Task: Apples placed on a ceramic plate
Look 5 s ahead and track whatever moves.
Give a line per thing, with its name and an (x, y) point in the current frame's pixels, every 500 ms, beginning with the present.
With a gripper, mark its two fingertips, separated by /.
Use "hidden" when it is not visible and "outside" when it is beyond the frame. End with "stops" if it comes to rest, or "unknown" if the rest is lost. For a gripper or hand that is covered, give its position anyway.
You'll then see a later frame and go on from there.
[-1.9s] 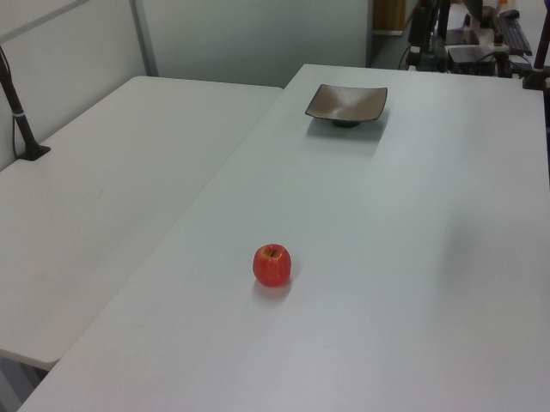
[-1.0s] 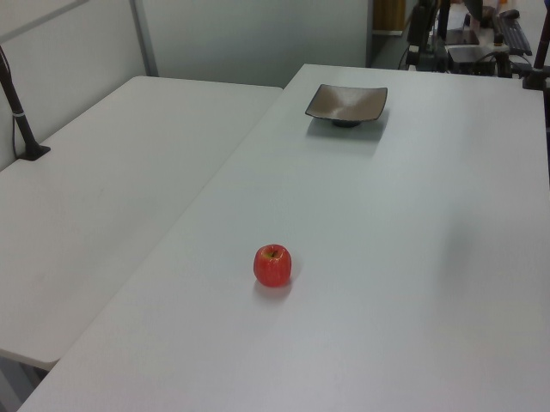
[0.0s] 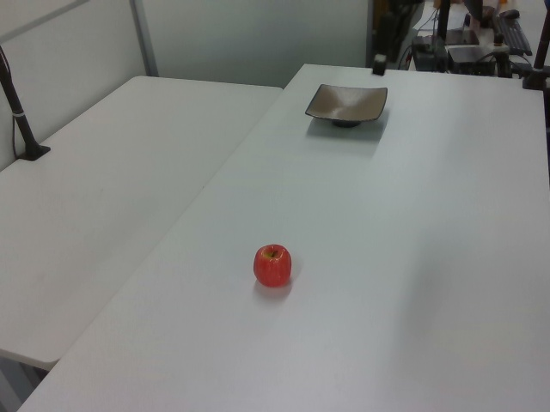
red apple: (272, 265) (272, 265) (272, 265) (272, 265) (272, 265) (272, 265) (272, 265) (272, 265) (269, 259) (267, 210) (302, 124)
gripper: (390, 63)/(377, 75) (328, 115)/(309, 127) (296, 174)/(275, 189) (282, 213)/(263, 232) (274, 236)/(257, 259) (274, 245)/(260, 271) (276, 249)/(263, 276) (276, 252)/(264, 280) (273, 254)/(264, 278) (266, 213)/(254, 235) (299, 118)/(284, 132)

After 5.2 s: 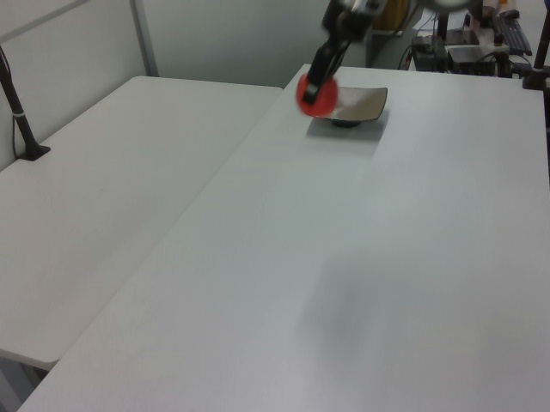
red apple: (317, 94) (353, 61) (368, 53) (373, 54) (356, 73) (349, 90) (347, 103) stops
gripper: (316, 94)/(304, 106) (356, 54)/(351, 65) (371, 51)/(370, 62) (370, 49)/(367, 61) (359, 67)/(353, 81) (351, 85)/(344, 99) (350, 95)/(343, 109) (350, 89)/(342, 106) (343, 46)/(330, 60) (381, 13)/(368, 20) (427, 25)/(411, 29)

